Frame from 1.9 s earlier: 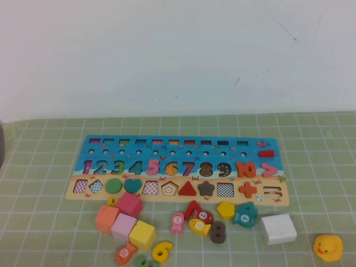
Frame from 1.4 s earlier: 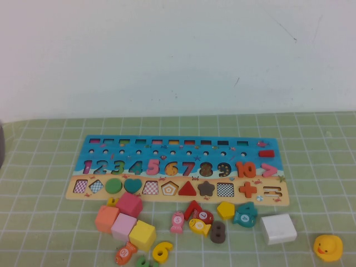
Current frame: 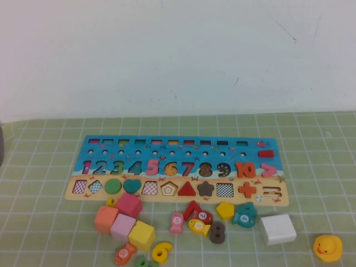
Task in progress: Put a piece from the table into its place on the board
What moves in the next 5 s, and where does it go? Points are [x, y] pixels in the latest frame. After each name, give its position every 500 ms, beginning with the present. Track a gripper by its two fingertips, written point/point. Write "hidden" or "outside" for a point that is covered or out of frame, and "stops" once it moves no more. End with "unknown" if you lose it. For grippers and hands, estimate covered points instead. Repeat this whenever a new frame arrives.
yellow number 6 piece: [162, 252] [162, 252] hidden hidden [162, 252] [162, 252] hidden hidden [171, 169] [169, 158] [172, 165]
robot's left gripper: outside [45, 225]/[45, 225] [92, 238]/[92, 238] [143, 250]/[145, 252] [155, 243]/[172, 260] [154, 242]/[170, 259] [154, 250]/[169, 265] [157, 240]/[168, 250] [175, 168]/[188, 174] [162, 156]/[175, 159] [169, 163]/[180, 166]

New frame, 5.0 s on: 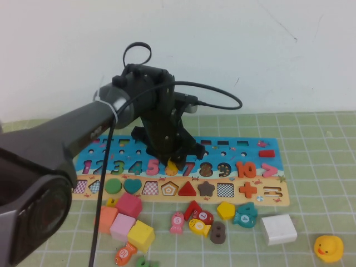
robot's left gripper: [169, 163]/[180, 166] [167, 168]/[178, 172] [165, 168]/[176, 172] [165, 168]/[176, 171] [165, 168]/[179, 172] [157, 143]/[174, 149] [156, 133]/[156, 133] [185, 158]/[185, 158] [185, 157]/[185, 157] [180, 164]/[180, 164] [177, 132]/[177, 132]

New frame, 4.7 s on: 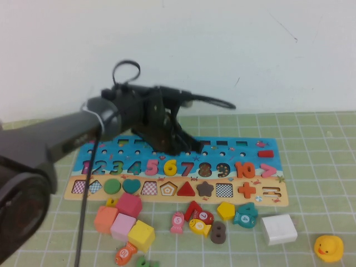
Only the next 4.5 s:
robot's left gripper: [179, 151]/[179, 151] [175, 145]/[175, 145] [166, 146]/[166, 146] [81, 187]/[81, 187] outside outside [21, 265]/[21, 265] outside outside outside

